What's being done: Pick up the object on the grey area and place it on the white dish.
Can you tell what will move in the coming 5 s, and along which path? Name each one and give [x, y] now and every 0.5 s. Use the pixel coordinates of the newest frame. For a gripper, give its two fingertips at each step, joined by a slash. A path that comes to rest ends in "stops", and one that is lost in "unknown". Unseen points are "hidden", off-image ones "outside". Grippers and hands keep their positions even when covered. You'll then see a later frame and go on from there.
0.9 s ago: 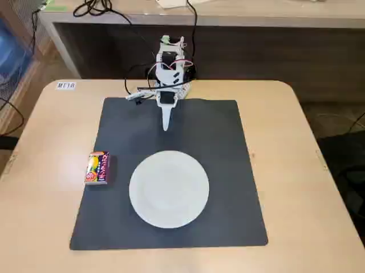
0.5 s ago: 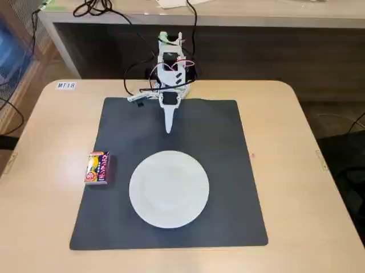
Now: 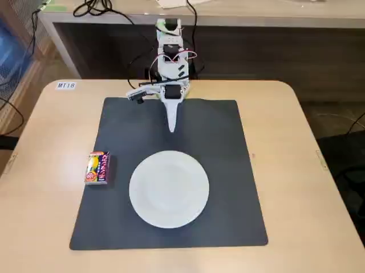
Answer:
white robot gripper: [172, 132]/[172, 130] [167, 155]/[167, 152] [125, 158]/[127, 157] [104, 158]/[107, 158] [98, 170]/[102, 170] [95, 168]/[99, 168] [80, 165]/[105, 166] [76, 163]/[112, 165] [82, 167]/[113, 167] [86, 168]/[111, 168] [89, 168]/[108, 168]

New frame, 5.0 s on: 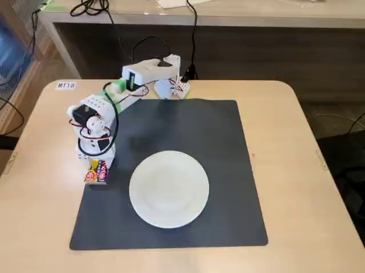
colorful candy box: [96, 169] [97, 173] [121, 184] [161, 191] [173, 193] stops
white robot gripper: [89, 168]/[108, 168] [89, 169]/[107, 169] [114, 183]/[130, 176] [156, 192]/[163, 182] [171, 198]/[172, 185] [179, 195]/[177, 175] [193, 132]/[189, 121] [192, 111]/[189, 105] [181, 118]/[180, 115] [173, 131]/[173, 129] [173, 132]/[173, 130]

